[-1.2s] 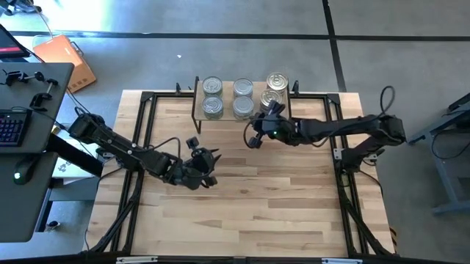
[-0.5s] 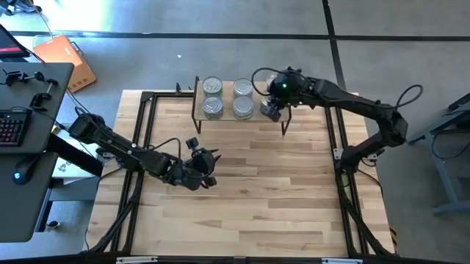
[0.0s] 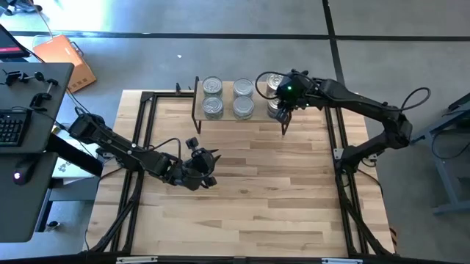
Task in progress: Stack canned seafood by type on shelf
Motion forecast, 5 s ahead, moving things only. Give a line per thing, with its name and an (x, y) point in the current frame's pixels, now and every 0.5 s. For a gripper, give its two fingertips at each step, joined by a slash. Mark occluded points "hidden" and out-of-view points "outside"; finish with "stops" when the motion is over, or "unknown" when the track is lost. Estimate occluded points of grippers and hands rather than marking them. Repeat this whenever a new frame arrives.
robot's left gripper: (218, 150)/(220, 154) (217, 150)/(219, 154) (231, 170)/(231, 175) (206, 145)/(205, 149) (189, 143)/(189, 147) (188, 144)/(188, 148) (188, 145)/(189, 149) (184, 145)/(184, 149) (187, 151)/(186, 155) stops
robot's right gripper: (279, 103)/(279, 103) (277, 104)/(277, 104) (289, 156)/(289, 156) (295, 160)/(295, 160) (297, 165)/(297, 165) (302, 164)/(302, 164) (300, 166)/(300, 166) stops

